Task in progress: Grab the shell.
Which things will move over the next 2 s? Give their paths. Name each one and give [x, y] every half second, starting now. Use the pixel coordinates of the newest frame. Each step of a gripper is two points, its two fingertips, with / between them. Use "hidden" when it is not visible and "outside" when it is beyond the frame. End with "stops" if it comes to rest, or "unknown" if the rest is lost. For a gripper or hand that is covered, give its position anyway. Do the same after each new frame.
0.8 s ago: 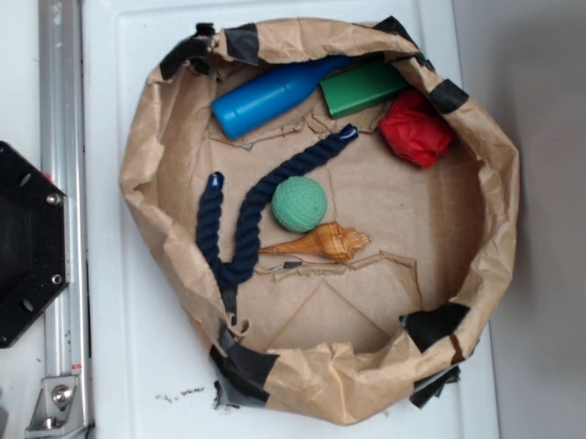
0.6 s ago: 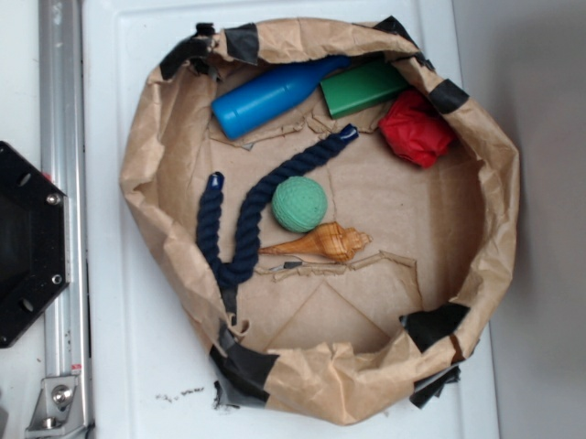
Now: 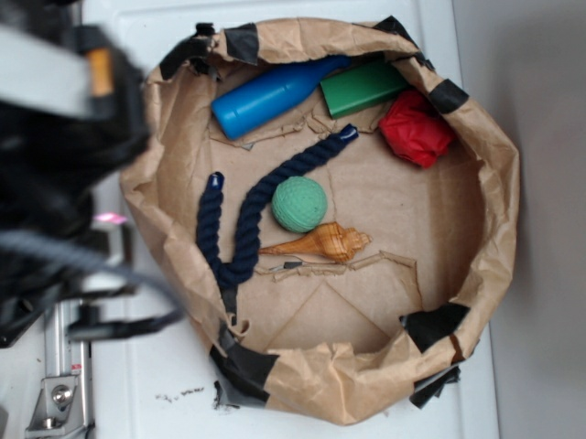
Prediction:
black robot gripper: [108, 252]/[103, 128] [237, 239]/[254, 120] [305, 273]/[331, 157] [312, 284]/[338, 165] [317, 291]/[342, 169]

